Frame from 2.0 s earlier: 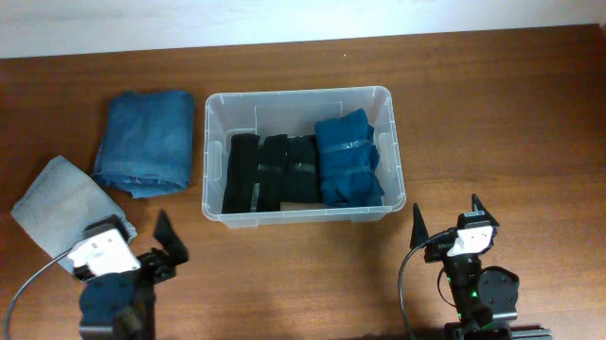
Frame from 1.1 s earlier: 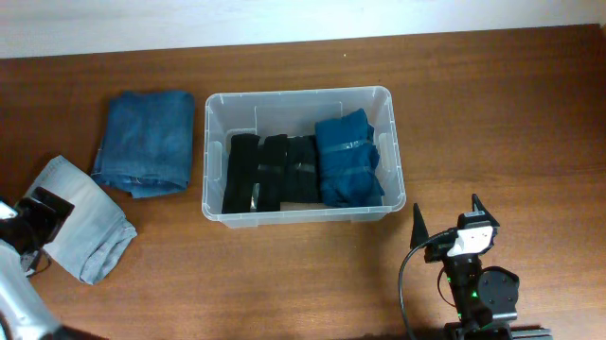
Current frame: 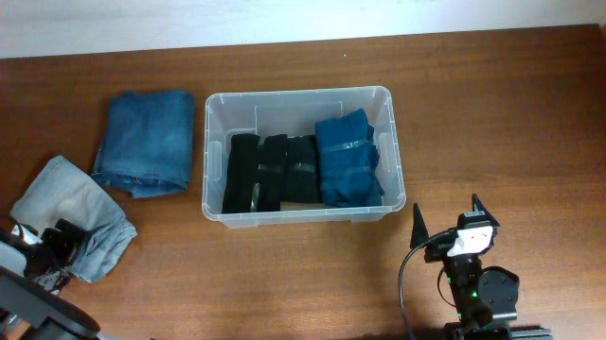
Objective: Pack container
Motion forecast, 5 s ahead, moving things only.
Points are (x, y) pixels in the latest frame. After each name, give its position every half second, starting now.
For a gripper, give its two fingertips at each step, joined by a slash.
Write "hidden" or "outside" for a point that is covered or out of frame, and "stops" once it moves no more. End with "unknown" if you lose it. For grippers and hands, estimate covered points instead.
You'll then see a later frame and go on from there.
light blue folded jeans: (74, 218) (76, 221) (40, 203) (199, 42) (276, 69) (353, 96) (357, 117) (351, 144) (344, 147) (341, 148) (339, 150)
robot's left gripper: (67, 274)/(87, 235) (79, 254)/(81, 249) (14, 208)/(18, 201) (191, 50)/(199, 49) (350, 78)/(357, 78) (341, 98)/(348, 96) (342, 137)/(350, 136) (336, 162)/(344, 161) (299, 158)/(338, 153) (334, 109)/(334, 109) (367, 143)/(367, 143)

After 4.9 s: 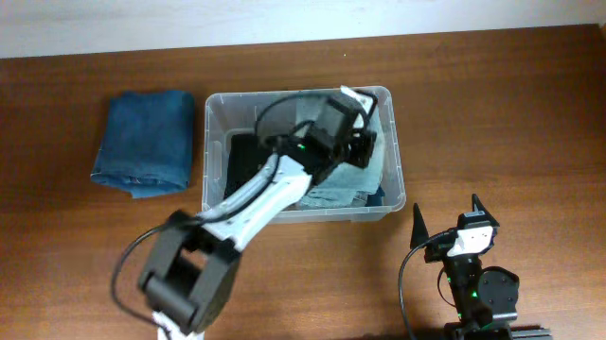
dark blue folded jeans: (146, 144) (146, 144) (146, 144) (146, 144) (146, 144) (146, 144) (146, 144) (146, 144) (151, 147) (159, 153) (159, 153)
robot's left gripper: (369, 133)/(369, 133) (364, 141)/(364, 141) (347, 174)/(347, 174) (230, 93)/(230, 93) (48, 121)/(77, 103) (79, 137)/(124, 121) (92, 144)/(133, 133) (98, 152)/(135, 142) (109, 163)/(143, 150) (117, 169)/(150, 155) (117, 170)/(150, 155)

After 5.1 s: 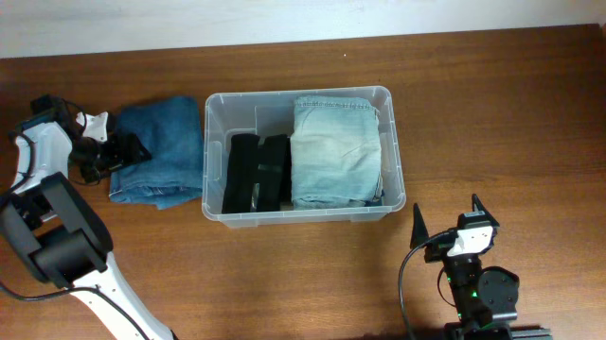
dark blue folded jeans: (159, 153) (159, 153) (155, 148) (163, 132) (201, 113) (239, 95) (269, 100) (313, 96) (298, 100) (286, 119) (287, 129)
robot's left gripper: (117, 170)/(150, 156) (132, 164)/(142, 160) (133, 160)/(136, 159) (128, 106)/(133, 104) (164, 68)/(171, 66) (236, 88)/(243, 86) (261, 97)/(268, 95) (309, 106)/(317, 105) (294, 99)/(301, 98) (262, 118)/(269, 115) (267, 123)/(274, 120)

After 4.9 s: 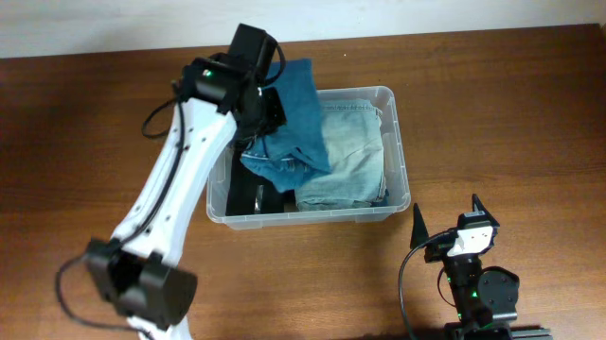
dark blue folded jeans: (284, 127) (300, 140) (296, 151) (272, 157) (258, 159) stops
robot's left gripper: (265, 126)/(271, 123) (295, 125)/(302, 123) (272, 151)/(277, 149) (243, 157)/(249, 155) (207, 166)/(253, 161) (229, 136)/(231, 136) (244, 182)/(244, 182) (248, 160)/(248, 160) (252, 133)/(252, 133) (250, 111)/(251, 111) (108, 88)/(166, 73)

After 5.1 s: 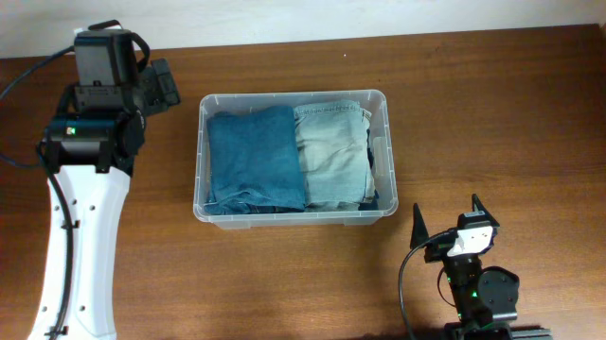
robot's left gripper: (101, 90)/(159, 73) (100, 90)/(158, 73) (101, 98)/(159, 82) (85, 181)/(149, 161) (127, 229)/(180, 213) (138, 222)/(188, 211) (136, 227)/(185, 215) (138, 225)/(191, 219) stops

